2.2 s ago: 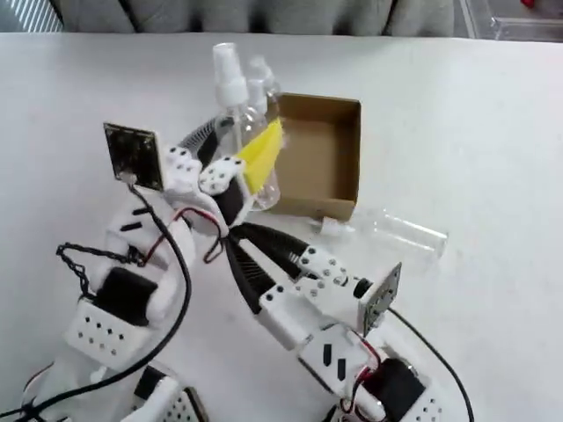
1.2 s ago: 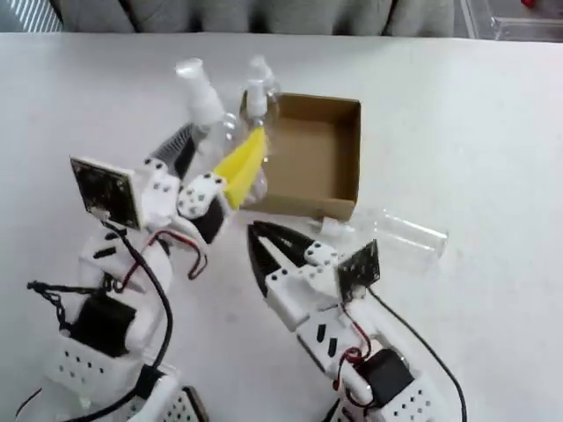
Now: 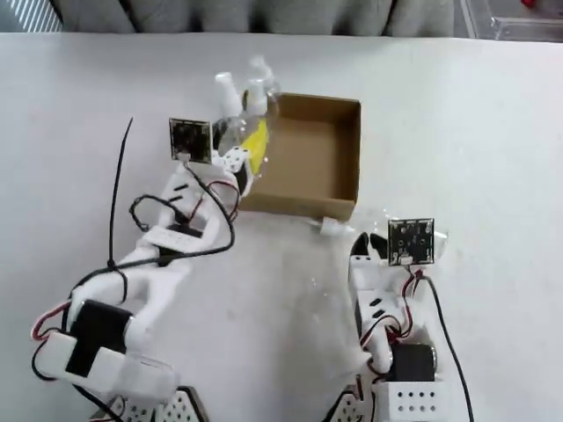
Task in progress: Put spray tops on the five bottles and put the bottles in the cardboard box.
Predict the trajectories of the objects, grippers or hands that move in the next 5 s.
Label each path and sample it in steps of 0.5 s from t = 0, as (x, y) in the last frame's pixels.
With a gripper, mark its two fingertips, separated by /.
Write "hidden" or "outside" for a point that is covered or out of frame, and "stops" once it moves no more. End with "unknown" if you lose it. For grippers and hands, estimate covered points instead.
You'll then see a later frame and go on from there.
clear bottle with spray top: (240, 134) (245, 146) (245, 147) (245, 151) (246, 157) (249, 163) (253, 164) stops
left gripper: (226, 119)/(265, 120) (229, 133)/(271, 137) (229, 133)/(272, 138) (230, 140)/(273, 144) (232, 147)/(275, 152) (235, 155)/(279, 164) (236, 159)/(290, 174) (229, 178)/(287, 196) (209, 202)/(270, 222) (165, 248)/(208, 251) (158, 259)/(171, 262)
right gripper: (364, 232)/(371, 233) (364, 232)/(371, 233) (366, 232)/(372, 233) (366, 232)/(372, 233) (366, 232)/(372, 233) (366, 232)/(372, 233) (366, 232)/(372, 233) (366, 232)/(372, 233) (376, 232)/(383, 234) (376, 239)/(383, 240) (354, 253)/(362, 250)

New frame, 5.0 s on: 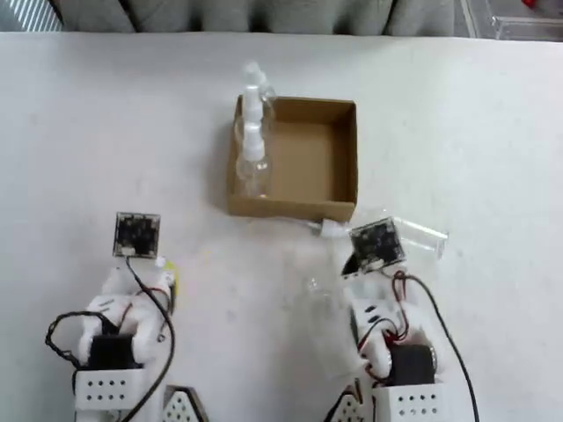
clear bottle with spray top: (253, 164) (253, 164) (253, 164) (253, 164) (243, 158) (233, 152) stops
clear bottle with spray top: (253, 128) (253, 128) (253, 128) (252, 127) (248, 122) (244, 118) stops
cardboard box: (294, 159) (294, 159) (294, 159) (293, 158) (285, 156) (279, 156) stops
clear open bottle: (332, 331) (332, 331) (332, 331) (332, 331) (332, 331) (332, 331) (332, 331) (332, 331) (331, 331) (328, 332) (320, 336)
white spray top: (349, 302) (349, 302) (349, 302) (349, 302) (345, 303) (340, 305) (339, 306) stops
white spray top: (320, 226) (320, 226) (320, 226) (320, 226) (315, 232) (311, 238) stops
right gripper: (354, 253)/(362, 250) (343, 248)/(356, 244) (366, 244)/(391, 239) (364, 243)/(398, 241) (349, 246)/(387, 243) (348, 251)/(387, 245) (376, 258)/(412, 251) (371, 294)/(400, 274) (346, 315)/(372, 298) (334, 316)/(361, 301) (331, 320)/(354, 308)

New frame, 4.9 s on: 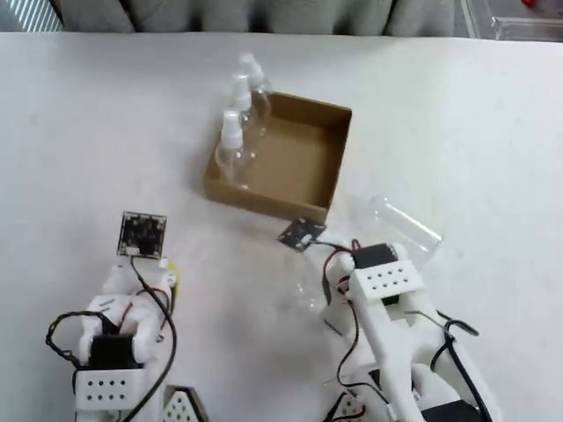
clear open bottle: (320, 336) (320, 336) (320, 336) (320, 336) (320, 336) (320, 336) (320, 336) (323, 335) (364, 324) (457, 303) hidden
white spray top: (335, 306) (335, 306) hidden (259, 258) (238, 286) (241, 281) stops
left gripper: (160, 259)/(171, 262) (160, 259)/(171, 262) (157, 259)/(168, 261) (78, 248)/(90, 244) (73, 251)/(84, 246) (80, 250)/(91, 246) (80, 250)/(91, 246) (83, 248)/(95, 246) stops
right gripper: (331, 320)/(355, 307) (334, 321)/(350, 310) (362, 280)/(378, 269) (266, 277)/(276, 262) (246, 299)/(257, 277) (288, 316)/(310, 290) (287, 328)/(324, 302) (294, 325)/(337, 307) (338, 310)/(380, 300) (443, 279)/(485, 285) (494, 283)/(532, 292)

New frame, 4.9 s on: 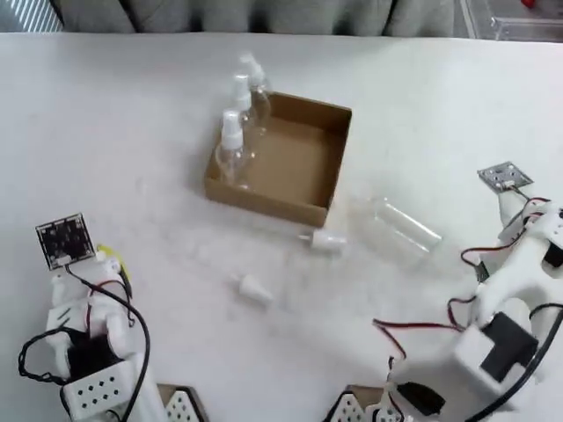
right gripper: (493, 286)/(530, 295) (501, 274)/(538, 283) (507, 277)/(544, 291) (513, 279)/(549, 299) (510, 278)/(545, 299) (506, 275)/(542, 293) (503, 273)/(539, 287) (500, 271)/(537, 282) (498, 271)/(536, 280) (495, 269)/(532, 277) (494, 267)/(532, 275)

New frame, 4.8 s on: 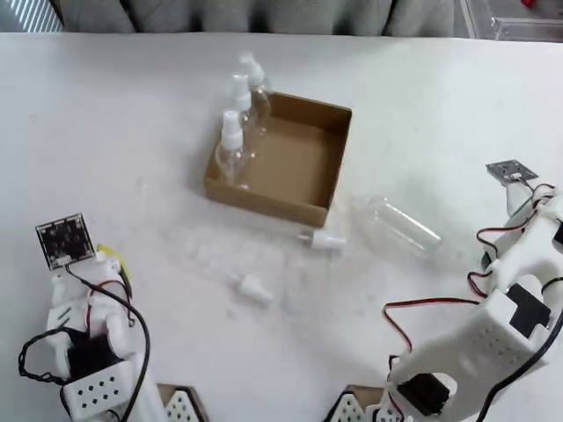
left gripper: (87, 248)/(99, 244) (87, 248)/(99, 244) (87, 248)/(99, 244) (87, 248)/(99, 244) (87, 248)/(99, 244) (92, 247)/(104, 244) (131, 256)/(141, 259) (207, 284)/(213, 300) (239, 291)/(239, 322) (247, 278)/(243, 318) (244, 275)/(240, 312)
right gripper: (493, 268)/(530, 276) (496, 266)/(534, 274) (497, 270)/(535, 274) (495, 273)/(533, 276) (492, 274)/(530, 277) (492, 274)/(529, 278) (503, 280)/(540, 286) (522, 296)/(556, 303) (523, 301)/(558, 307) (521, 300)/(557, 306) (519, 298)/(555, 303)

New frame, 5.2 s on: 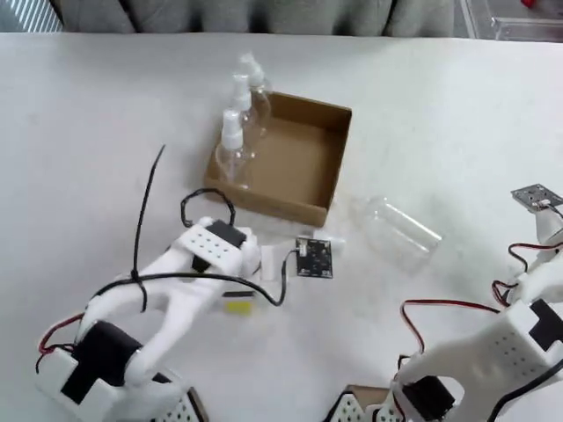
clear open bottle: hidden hidden hidden hidden hidden (281, 217) (264, 234) (266, 237) (267, 240) stops
white spray top: hidden hidden hidden hidden (115, 132) (67, 108) (111, 81) (158, 87) (189, 97) (197, 114) (211, 132)
left gripper: (244, 276)/(240, 310) (245, 277)/(244, 306) (200, 226)/(209, 242) (154, 175)/(174, 178) (106, 131)/(132, 120) (62, 110)/(82, 86) (103, 81)/(132, 59) (145, 84)/(179, 67) (173, 93)/(210, 78) (181, 111)/(219, 97) (196, 128)/(232, 115)
right gripper: (518, 297)/(554, 302) (518, 297)/(554, 302) (455, 267)/(495, 265) (392, 237)/(435, 227) (325, 212)/(369, 194) (252, 214)/(291, 185) (229, 231)/(265, 198) (232, 234)/(269, 200) (233, 236)/(271, 203) stops

